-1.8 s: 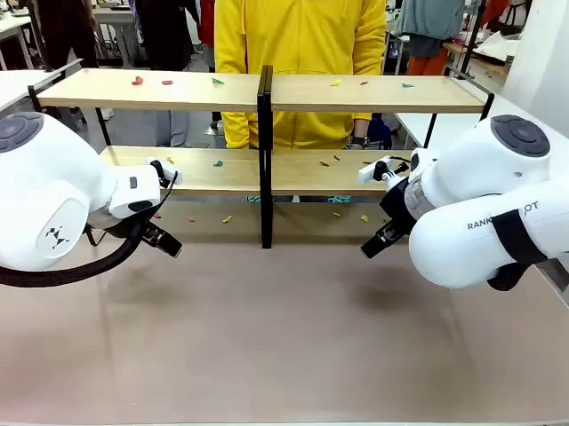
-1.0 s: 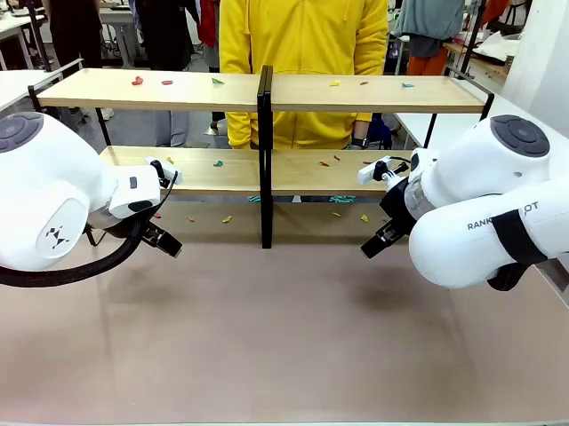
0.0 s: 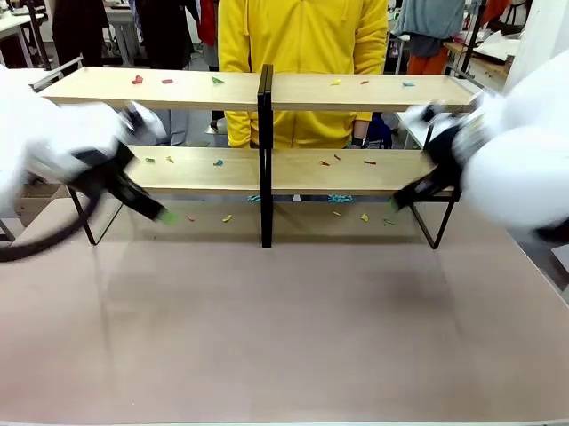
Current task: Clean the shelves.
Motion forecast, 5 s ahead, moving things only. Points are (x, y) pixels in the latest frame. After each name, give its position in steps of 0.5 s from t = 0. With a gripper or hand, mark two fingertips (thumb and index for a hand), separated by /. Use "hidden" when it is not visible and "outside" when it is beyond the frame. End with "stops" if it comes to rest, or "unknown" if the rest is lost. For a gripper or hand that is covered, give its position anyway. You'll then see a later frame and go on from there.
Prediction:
turquoise microfiber duster: (258, 190) (258, 190) (267, 186) (277, 183) (300, 116) (289, 20) hidden hidden (252, 0) (244, 0) (238, 0)
hand on the left: (251, 178)/(245, 187) (251, 178)/(245, 187) (257, 169)/(252, 179) (263, 161)/(258, 172) (281, 93)/(278, 103) (286, 14)/(297, 18) outside outside (240, 0)/(256, 0) (241, 1)/(263, 2) (244, 6)/(268, 5)
robot's left gripper: (172, 221)/(149, 199) (87, 136)/(66, 109) (51, 115)/(43, 97) (47, 91)/(26, 78) (51, 77)/(22, 67) (65, 67)/(35, 54) (71, 78)/(42, 65) stops
robot's right gripper: (430, 196)/(395, 209) (536, 115)/(489, 125) (532, 94)/(487, 100) (528, 85)/(485, 92) (523, 90)/(482, 97) (520, 95)/(479, 102) (519, 95)/(479, 102) (518, 96)/(478, 101) (525, 88)/(484, 79) (532, 80)/(491, 68) (531, 81)/(490, 70)

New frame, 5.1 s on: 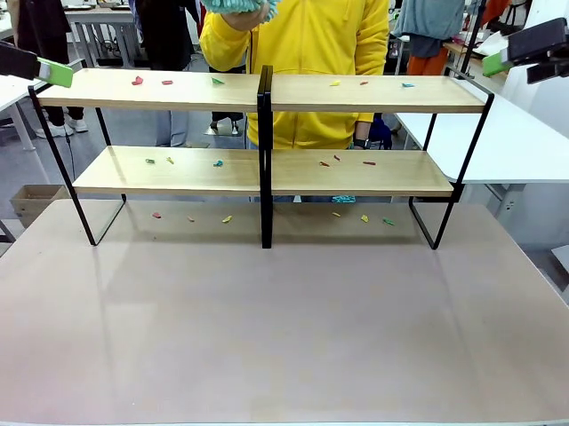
turquoise microfiber duster: (237, 0) (233, 0) (233, 0) (233, 0) (232, 0) (231, 0) (233, 0) (235, 0) (225, 0) hidden hidden
turquoise microfiber duster: (347, 190) (347, 190) (347, 190) (347, 190) (347, 190) (348, 190) (350, 190) (353, 190) (336, 189) (308, 185) hidden
hand on the left: (244, 7)/(269, 5) (244, 9)/(269, 6) (244, 9)/(269, 6) (244, 8)/(269, 5) (245, 8)/(269, 5) (247, 9)/(269, 6) (252, 7)/(274, 5) (257, 5)/(279, 3) (288, 101)/(293, 107) (285, 174)/(279, 184) (257, 186)/(251, 196)
hand on the right: (351, 175)/(357, 185) (351, 175)/(357, 185) (351, 175)/(357, 185) (351, 175)/(357, 185) (351, 175)/(357, 185) (353, 175)/(358, 185) (355, 175)/(361, 185) (358, 176)/(363, 185) (356, 172)/(361, 182) (349, 182)/(353, 192) (353, 192)/(357, 201)
robot's left gripper: (71, 78)/(42, 65) (69, 40)/(74, 56) outside/(116, 2) outside outside outside/(191, 15) outside/(198, 7) outside outside outside outside

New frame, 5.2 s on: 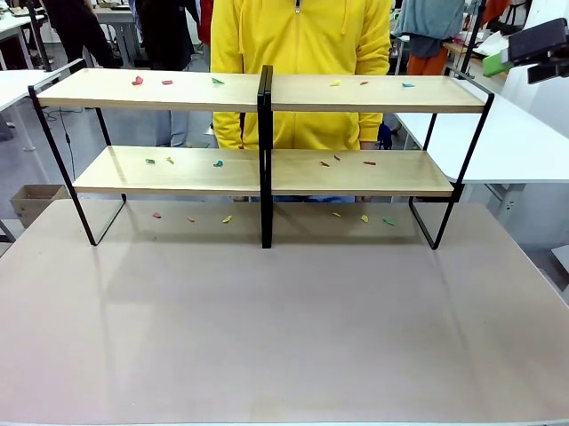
turquoise microfiber duster: hidden hidden hidden (8, 199) (27, 274) (45, 255) (27, 242) (19, 216) (50, 204) (76, 210) (114, 143)
turquoise microfiber duster: hidden (247, 180) (236, 149) (236, 141) (250, 172) (244, 183) (220, 184) (188, 184) (160, 186) (138, 188) (183, 185)
hand on the left: (248, 191)/(242, 200) (244, 176)/(237, 186) (233, 120)/(225, 130) (235, 96)/(227, 107) (253, 129)/(245, 138) (251, 142)/(242, 149) (236, 146)/(224, 149) (211, 147)/(199, 150) (190, 150)/(177, 154) (182, 157)/(169, 160) (208, 161)/(196, 166)
hand on the right: (357, 193)/(362, 201) (346, 193)/(348, 201) (353, 182)/(357, 192) (362, 174)/(366, 184) (363, 172)/(367, 182) (363, 172)/(367, 182) (363, 172)/(368, 182) (364, 172)/(368, 182) (364, 172)/(368, 182) (362, 172)/(366, 182) (359, 174)/(363, 184)
robot's left gripper: outside outside outside outside outside (3, 248)/(2, 248) outside outside outside outside (4, 119)/(4, 123)

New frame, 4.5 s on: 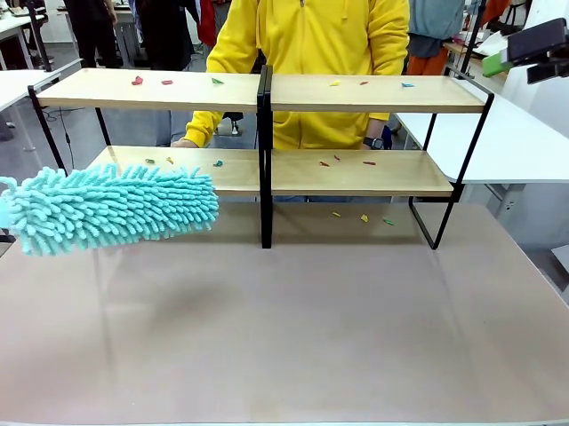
turquoise microfiber duster: (76, 210) (114, 143) (153, 76) (171, 55) (181, 51) (191, 46) (178, 66) (149, 74) (111, 73) (79, 66) (34, 41)
turquoise microfiber duster: (138, 188) (183, 185) (229, 182) (249, 182) hidden hidden (246, 154) (237, 109) (230, 60) (236, 109) (215, 124)
red paper scrap: (137, 81) (137, 81) (137, 81) (137, 81) (137, 81) (137, 81) hidden hidden hidden hidden (52, 85)
red paper scrap: (167, 83) hidden hidden hidden hidden (167, 83) hidden hidden hidden hidden (54, 86)
hand on the left: (182, 157)/(169, 160) (208, 161)/(196, 166) (233, 164)/(224, 172) (243, 175)/(235, 185) (244, 184)/(237, 193) (246, 193)/(240, 201) (235, 149)/(226, 150) (223, 72)/(215, 76) (217, 22)/(212, 29) (231, 65)/(222, 70) (224, 82)/(212, 84)
hand on the right: (362, 172)/(366, 182) (359, 174)/(363, 184) (355, 176)/(360, 186) (351, 182)/(356, 192) (353, 187)/(357, 197) (355, 193)/(359, 201) (351, 185)/(355, 194) (355, 181)/(359, 191) (362, 180)/(367, 190) stops
robot's left gripper: outside (4, 119)/(4, 123) (122, 32)/(116, 38) (156, 68)/(149, 72) (165, 76)/(158, 79) (180, 69)/(174, 72) (184, 94)/(178, 96) (139, 97)/(132, 100) (111, 93)/(104, 96) (77, 90)/(69, 93) (34, 50)/(26, 55)

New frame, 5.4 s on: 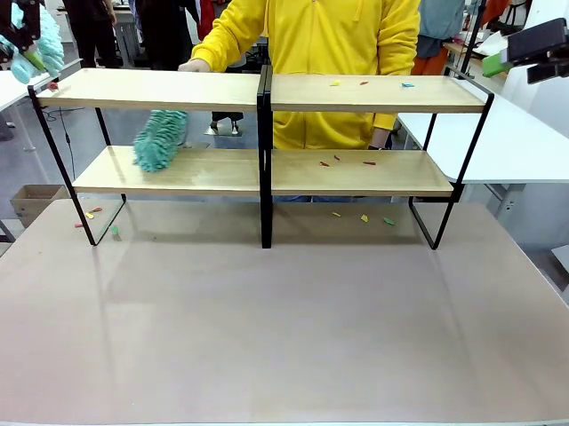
turquoise microfiber duster: (34, 43) (42, 72) (40, 101) (28, 82) (27, 48) (0, 4) (3, 18) (10, 44) (18, 71) (7, 77) (7, 50)
turquoise microfiber duster: (166, 124) (145, 127) (119, 131) (100, 136) (96, 122) (173, 129) (249, 156) hidden hidden hidden (294, 152)
red paper scrap: (52, 85) hidden hidden hidden hidden (52, 85) (52, 85) hidden hidden hidden (74, 235)
red paper scrap: (54, 86) hidden hidden hidden hidden (54, 86) (54, 86) hidden hidden hidden (93, 177)
hand on the left: (189, 80)/(177, 78) (179, 81)/(166, 80) (168, 83)/(155, 83) (168, 86)/(154, 86) (165, 79)/(152, 79) (195, 97)/(187, 101) (230, 139)/(228, 148) (237, 159)/(235, 168) (245, 179)/(241, 188) (255, 177)/(251, 186) (270, 122)/(262, 127)
hand on the right: (365, 179)/(370, 189) (366, 179)/(371, 189) (367, 179)/(372, 189) (366, 179)/(370, 189) (364, 179)/(368, 189) (361, 180)/(366, 189) (361, 182)/(365, 191) (357, 187)/(361, 195) (354, 192)/(358, 199) (352, 192)/(356, 199) (357, 178)/(362, 188)
robot's left gripper: (41, 62)/(33, 66) (30, 62)/(23, 67) outside outside outside outside outside (10, 85)/(4, 89) (8, 97)/(1, 100) outside outside

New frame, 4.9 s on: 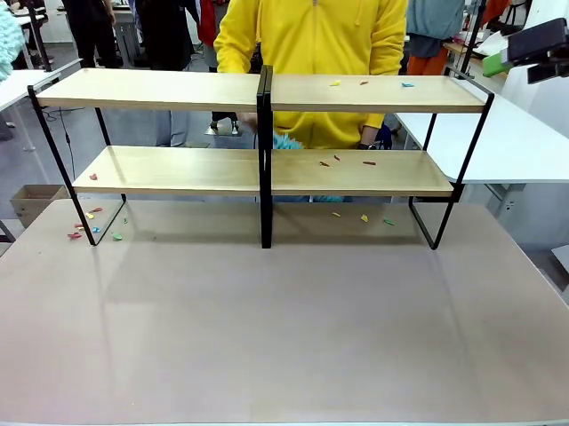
turquoise microfiber duster: (0, 46) (33, 64) (8, 13) hidden hidden hidden (160, 140) (161, 144) (200, 155) (197, 66) (233, 34)
turquoise microfiber duster: (293, 160) (298, 123) (349, 130) (404, 135) (357, 141) (286, 176) hidden hidden (265, 185) (281, 177) (292, 156)
dark red paper scrap: (325, 163) (325, 163) hidden (453, 218) (456, 229) stops
dark red paper scrap: (337, 158) (337, 158) hidden (471, 193) (470, 224) (469, 232) stops
dark red paper scrap: (369, 162) (369, 162) (384, 165) hidden (455, 215) stops
hand on the left: (264, 131)/(257, 136) (291, 87)/(283, 94) (350, 89)/(341, 95) (378, 104)/(372, 113) (322, 124)/(317, 132) (275, 163)/(268, 172) (255, 188)/(249, 197) (249, 193)/(243, 201) (249, 178)/(243, 188) (263, 141)/(256, 149) (279, 112)/(275, 123)
hand on the right: (354, 178)/(358, 188) (372, 177)/(376, 187) (382, 172)/(386, 181) (381, 170)/(386, 180) (379, 175)/(384, 184) (369, 179)/(374, 189) (355, 192)/(359, 199) (354, 194)/(358, 201) (353, 184)/(358, 194) (362, 178)/(367, 187) (368, 176)/(373, 185)
robot's left gripper: outside outside outside outside outside outside (64, 147)/(61, 148) (105, 178)/(102, 178) (149, 199)/(145, 199) (151, 100)/(147, 103) (239, 51)/(233, 55)

